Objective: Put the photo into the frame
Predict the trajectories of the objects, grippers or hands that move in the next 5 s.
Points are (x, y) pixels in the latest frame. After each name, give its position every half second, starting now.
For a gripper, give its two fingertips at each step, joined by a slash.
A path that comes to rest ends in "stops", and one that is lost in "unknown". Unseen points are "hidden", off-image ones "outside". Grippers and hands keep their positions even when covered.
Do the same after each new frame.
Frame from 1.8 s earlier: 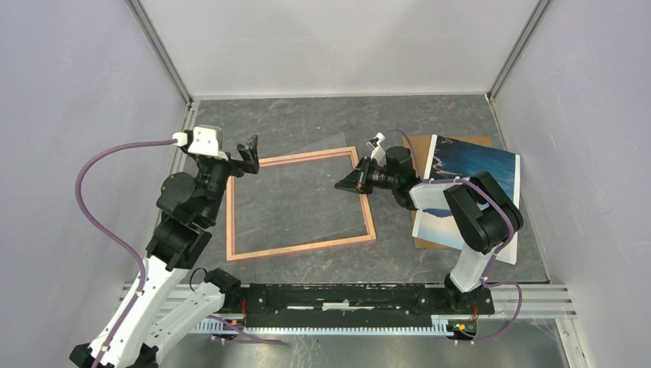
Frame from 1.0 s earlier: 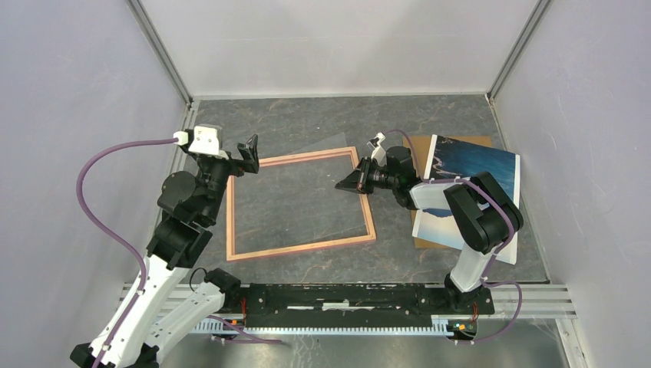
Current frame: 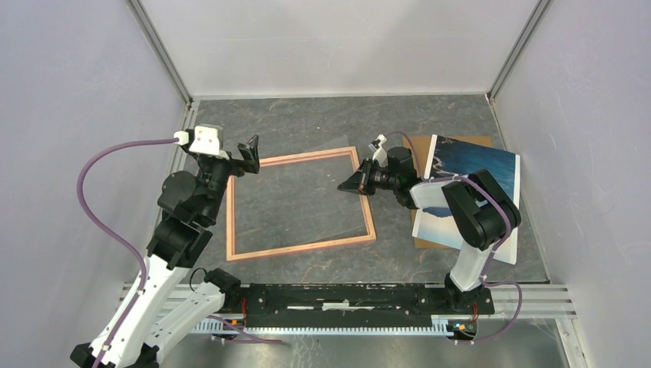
seascape photo: (470, 196) (470, 196) (470, 196) (470, 196) (470, 196) (470, 196) (470, 196) (470, 196) (470, 196) (468, 194) (440, 181)
robot's left gripper: (220, 129)/(257, 134) (222, 128)/(259, 134) (217, 131)/(254, 137) (233, 133)/(267, 140) (291, 146)/(314, 154) (389, 238)/(409, 240) (406, 233)/(424, 228) (413, 235)/(429, 229) (417, 231)/(430, 226) (421, 223)/(422, 222) (388, 191)/(388, 191)
robot's right gripper: (339, 187)/(339, 187) (338, 187)/(339, 187) (339, 181)/(354, 183) (384, 171)/(411, 162) (433, 197)/(462, 200) (457, 208)/(480, 223) (455, 205)/(476, 220) (453, 203)/(474, 217) (452, 202)/(473, 216) (451, 202)/(472, 216) (410, 184)/(438, 181)

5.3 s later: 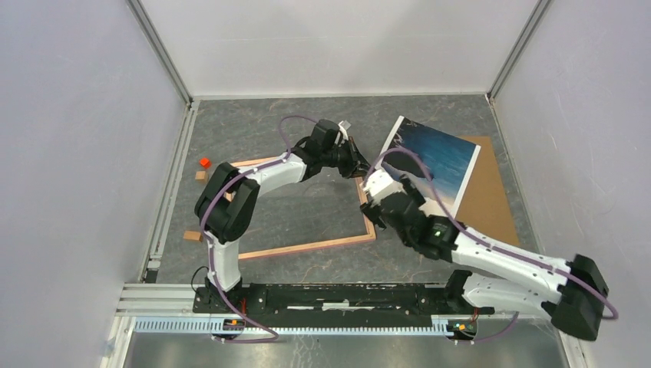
seascape photo: (421, 173) (418, 174) (414, 177) (334, 143) (301, 173) (297, 200) stops
robot's left gripper: (377, 173)/(377, 173) (372, 172)/(372, 172) (353, 168)/(363, 159) (178, 115)/(203, 124) (180, 117)/(209, 126) (242, 122)/(270, 130) (247, 125)/(276, 134) (250, 129)/(278, 139) (310, 183)/(330, 181) (386, 224)/(411, 226) (402, 232)/(426, 225)
robot's right gripper: (378, 207)/(403, 189) (393, 204)/(414, 188) (408, 192)/(408, 192) (329, 146)/(329, 146) (324, 166)/(324, 166) (339, 180)/(339, 180) (335, 185)/(335, 185) (333, 182)/(348, 180) (426, 185)/(456, 185) (454, 204)/(479, 218) (444, 198)/(466, 209)

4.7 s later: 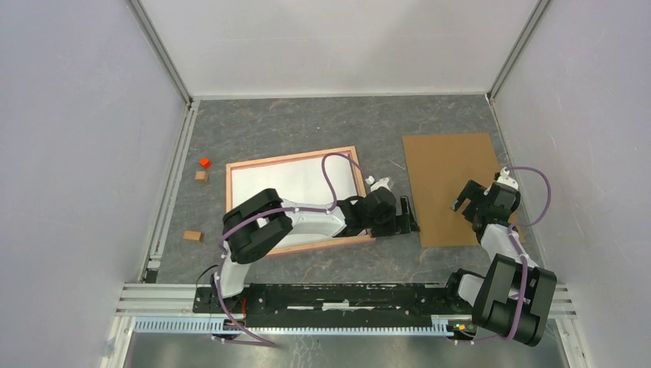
brown backing board: (459, 187) (448, 182) (439, 178) (439, 178) (439, 178) (439, 178) (439, 178) (439, 177) (429, 170) (395, 180) (391, 181)
robot's left gripper: (394, 232)/(418, 229) (405, 233)/(426, 224) (391, 221)/(413, 213) (390, 220)/(413, 213) (397, 208)/(415, 199) (388, 207)/(411, 202) (385, 212)/(410, 207) (393, 218)/(415, 207) (388, 207)/(411, 196) (356, 226)/(377, 215) (340, 213)/(360, 201)
robot's right gripper: (454, 202)/(478, 216) (435, 198)/(455, 207) (431, 199)/(451, 207) (431, 200)/(451, 208) (421, 202)/(440, 208) (442, 200)/(467, 210) (478, 205)/(503, 222) (469, 198)/(492, 214) (457, 198)/(479, 211) (428, 201)/(449, 208) (424, 202)/(445, 208)

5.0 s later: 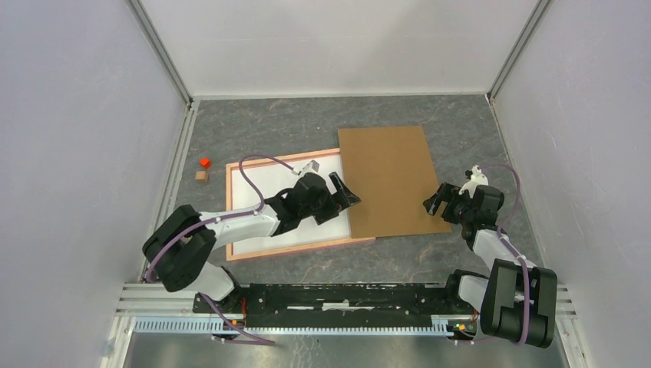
brown backing board: (391, 181) (392, 181) (388, 173) (361, 158) (353, 162) (349, 160) (352, 153) (365, 119) (364, 127) (336, 153) (307, 179)
robot's left gripper: (338, 212)/(358, 199) (355, 214)/(368, 205) (368, 195)/(368, 195) (335, 179)/(335, 179) (326, 181)/(326, 181) (321, 179)/(321, 179) (310, 169)/(321, 160) (238, 129)/(259, 134) (254, 128)/(279, 127) (252, 124)/(282, 122) (238, 131)/(270, 130)
robot's right gripper: (424, 202)/(445, 208) (424, 202)/(446, 207) (422, 206)/(445, 211) (385, 188)/(410, 172) (359, 221)/(374, 197) (369, 201)/(385, 186) (374, 189)/(374, 189) (392, 157)/(392, 157) (392, 149)/(392, 149) (382, 147)/(382, 147) (348, 174)/(348, 174)

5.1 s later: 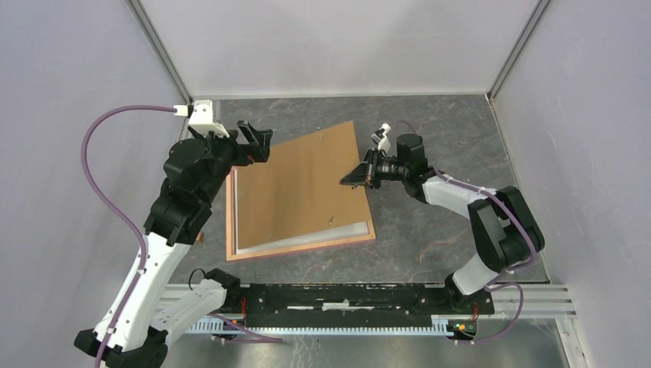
robot's right gripper: (342, 181)/(342, 181) (337, 184)/(337, 184) (335, 184)/(335, 184) (339, 185)/(339, 185) (335, 187)/(337, 189) (336, 185)/(349, 187) (360, 183)/(374, 178) (357, 200)/(364, 198) stops

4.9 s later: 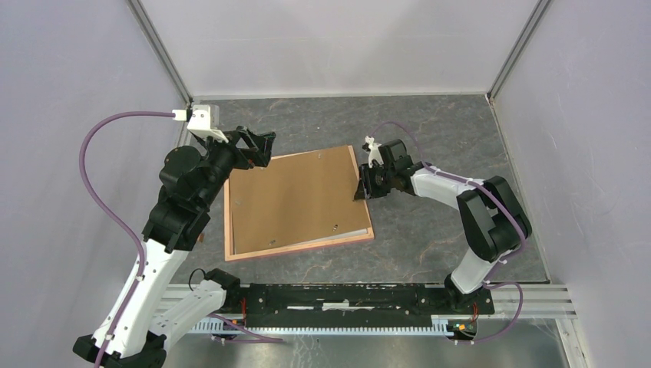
robot's left gripper: (242, 130)/(272, 132) (242, 130)/(272, 132) (246, 131)/(276, 132) (226, 183)/(252, 170) (222, 208)/(241, 189) (225, 209)/(244, 190) (224, 220)/(241, 200) (230, 214)/(245, 193) (230, 214)/(245, 193) (232, 215)/(246, 193) (239, 214)/(254, 193)
robot's right gripper: (355, 197)/(362, 196) (355, 203)/(361, 202) (351, 189)/(362, 187) (350, 193)/(366, 190) (354, 199)/(369, 195) (358, 201)/(373, 198) (359, 204)/(371, 200) (361, 203)/(368, 201) (359, 198)/(366, 196) (356, 216)/(361, 216) (365, 196)/(383, 191)

